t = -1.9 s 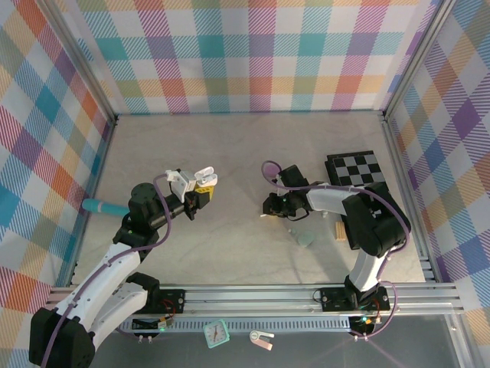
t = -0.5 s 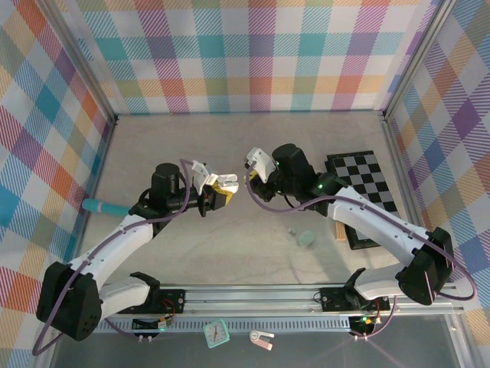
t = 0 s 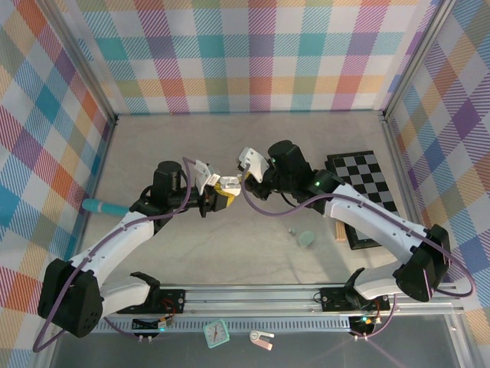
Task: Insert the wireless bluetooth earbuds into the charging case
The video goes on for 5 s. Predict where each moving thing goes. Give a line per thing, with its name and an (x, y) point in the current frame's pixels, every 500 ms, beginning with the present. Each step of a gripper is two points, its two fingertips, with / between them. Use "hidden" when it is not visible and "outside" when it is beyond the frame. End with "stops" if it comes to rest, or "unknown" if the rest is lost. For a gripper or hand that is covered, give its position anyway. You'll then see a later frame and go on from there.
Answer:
white charging case: (230, 185) (231, 186) (232, 187) (232, 189) (233, 195) (234, 197) (233, 200) (234, 201) (234, 199) (239, 193) (268, 170)
white earbud: (237, 182) (237, 184) (236, 186) (236, 188) (237, 195) (238, 198) hidden hidden hidden hidden hidden
robot's left gripper: (232, 193)/(234, 197) (233, 193)/(234, 197) (234, 198)/(235, 202) (234, 196)/(235, 201) (233, 201)/(233, 206) (233, 202)/(234, 207) (233, 201)/(234, 206) (235, 201)/(235, 207) (235, 203)/(236, 208) (234, 191)/(237, 207) (233, 183)/(244, 211)
robot's right gripper: (241, 180)/(243, 176) (239, 185)/(241, 181) (237, 194)/(239, 186) (248, 182)/(256, 166) (237, 173)/(246, 163) (238, 188)/(246, 174) (240, 196)/(246, 182) (246, 214)/(246, 192) (239, 207)/(238, 197) (239, 200)/(239, 195) (265, 176)/(268, 173)

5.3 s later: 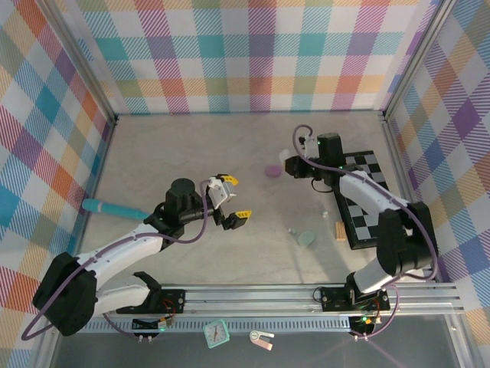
mint green charging case: (306, 238) (306, 238) (306, 238) (306, 238) (306, 238) hidden hidden hidden hidden (276, 197) (276, 196)
robot's left gripper: (238, 184)/(250, 211) (241, 185)/(254, 211) (246, 190)/(258, 216) (279, 210)/(290, 237) (300, 223)/(315, 246) (295, 232)/(308, 248) (297, 235)/(307, 247) (299, 234)/(305, 242) (288, 214)/(293, 223) (271, 195)/(275, 204) (273, 194)/(276, 204)
robot's right gripper: (285, 165)/(288, 165) (290, 167)/(294, 168) (292, 163)/(308, 170) (311, 183)/(331, 190) (323, 187)/(345, 193) (325, 190)/(347, 197) (325, 191)/(347, 197) (325, 194)/(347, 200) (313, 181)/(328, 191) (294, 183)/(300, 192) (280, 191)/(284, 196)

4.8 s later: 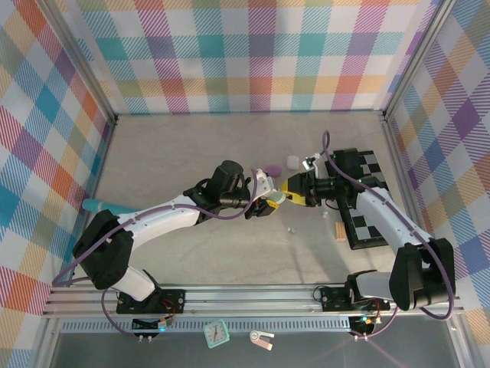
mint green charging case: (276, 196) (276, 196) (274, 189) (271, 178) (268, 174) (266, 170) (264, 170) (265, 171) (265, 176) (264, 186) (264, 191)
robot's left gripper: (274, 195)/(277, 204) (274, 194)/(276, 203) (272, 187)/(277, 202) (258, 166)/(270, 186) (262, 165)/(269, 181) (265, 165)/(271, 179) (266, 167)/(272, 181) (267, 169)/(270, 179) (266, 174)/(269, 183) (265, 187)/(266, 197) (266, 191)/(266, 200)
robot's right gripper: (282, 189)/(287, 196) (278, 192)/(282, 198) (277, 189)/(278, 192) (276, 174)/(277, 177) (274, 166)/(274, 169) (272, 167)/(271, 171) (270, 167)/(269, 171) (270, 168)/(270, 172) (270, 160)/(272, 170) (273, 188)/(279, 170) (269, 202)/(272, 178)

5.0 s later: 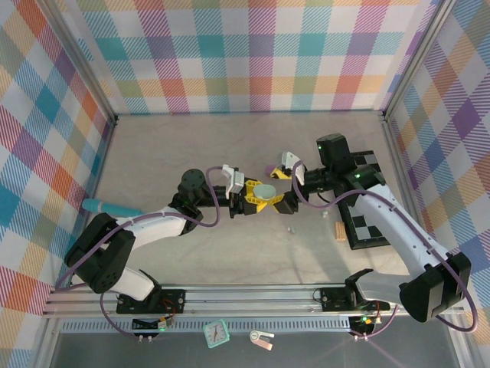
mint green charging case: (264, 192) (263, 191) (262, 190) (262, 189) (262, 188) (262, 187) (262, 182) stops
robot's left gripper: (266, 191)/(266, 200) (265, 189)/(265, 198) (265, 191)/(265, 201) (264, 191)/(265, 201) (264, 192)/(264, 201) (264, 191)/(264, 201) (264, 183)/(265, 201) stops
robot's right gripper: (269, 202)/(272, 178) (267, 195)/(273, 173) (267, 190)/(274, 168) (267, 182)/(274, 164) (266, 180)/(268, 171) (266, 179)/(266, 178) (266, 173)/(267, 172) stops

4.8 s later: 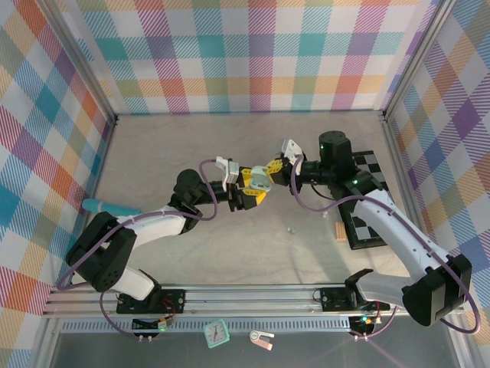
mint green charging case: (260, 179) (260, 179) (261, 177) (259, 176) (258, 176) (258, 176) (258, 176) (257, 177) (244, 174) (228, 169) (212, 165)
robot's left gripper: (264, 178)/(266, 192) (264, 181)/(266, 191) (264, 181)/(265, 190) (261, 179)/(263, 188) (261, 178)/(262, 187) (261, 178)/(262, 187) (260, 178)/(262, 187) (260, 179)/(261, 188) (255, 179)/(257, 188) (227, 169)/(232, 177) (213, 168)/(219, 175)
robot's right gripper: (265, 172)/(266, 170) (265, 171)/(266, 170) (265, 182)/(274, 158) (306, 155)/(324, 148) (318, 190)/(335, 196) (318, 204)/(332, 210) (315, 210)/(325, 214) (316, 211)/(322, 213) (294, 208)/(301, 208) (293, 206)/(303, 204) (295, 210)/(304, 207)

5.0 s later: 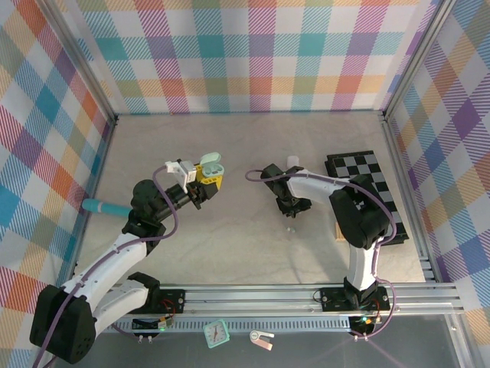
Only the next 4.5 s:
mint green charging case: (212, 165) (212, 165) (212, 165) (213, 165) (217, 164) (221, 163) (237, 163) (250, 163) (257, 163) (259, 163)
robot's left gripper: (213, 168)/(220, 175) (213, 168)/(219, 175) (213, 168)/(219, 175) (214, 168)/(220, 175) (217, 168)/(223, 175) (222, 167)/(229, 174) (238, 168)/(244, 175) (252, 168)/(258, 175) (258, 167)/(264, 174) (259, 165)/(265, 172)
robot's right gripper: (295, 210)/(304, 207) (300, 209)/(307, 206) (301, 209)/(307, 207) (302, 207)/(305, 206) (297, 197)/(301, 196) (293, 184)/(297, 184) (289, 173)/(293, 173) (272, 163)/(276, 163) (262, 163)/(266, 162) (256, 165)/(260, 165)

